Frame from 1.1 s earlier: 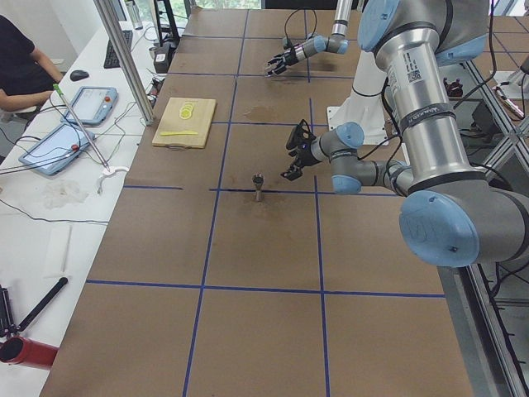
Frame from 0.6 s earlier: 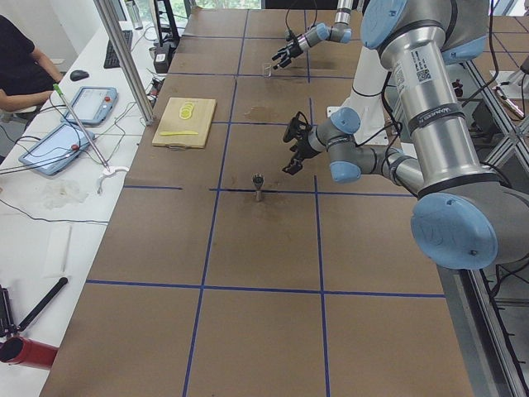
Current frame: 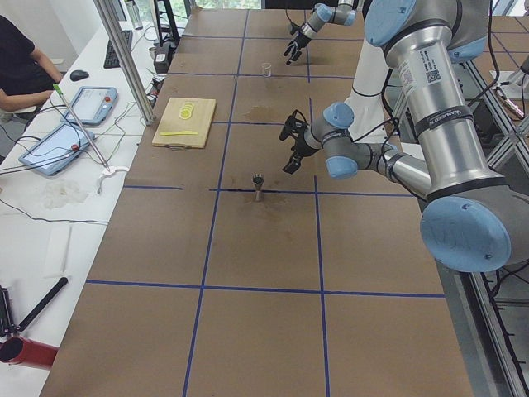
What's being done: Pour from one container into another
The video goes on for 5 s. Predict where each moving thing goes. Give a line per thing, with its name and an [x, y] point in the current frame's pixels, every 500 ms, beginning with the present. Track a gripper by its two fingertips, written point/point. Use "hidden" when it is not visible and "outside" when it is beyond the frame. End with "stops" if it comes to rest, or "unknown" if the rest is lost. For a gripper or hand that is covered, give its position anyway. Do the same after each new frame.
robot's left gripper: [284, 170]/[292, 152] [273, 172]/[284, 155] [253, 167]/[266, 152] [226, 157]/[242, 143] [199, 184]/[216, 166] [195, 226]/[210, 203] [211, 260]/[222, 234] [223, 282]/[231, 253] [222, 287]/[229, 257] stops
robot's right gripper: [287, 67]/[285, 59] [295, 63]/[293, 54] [292, 49]/[290, 40] [282, 31]/[278, 22] [270, 14]/[266, 8] [269, 11]/[266, 5] stops

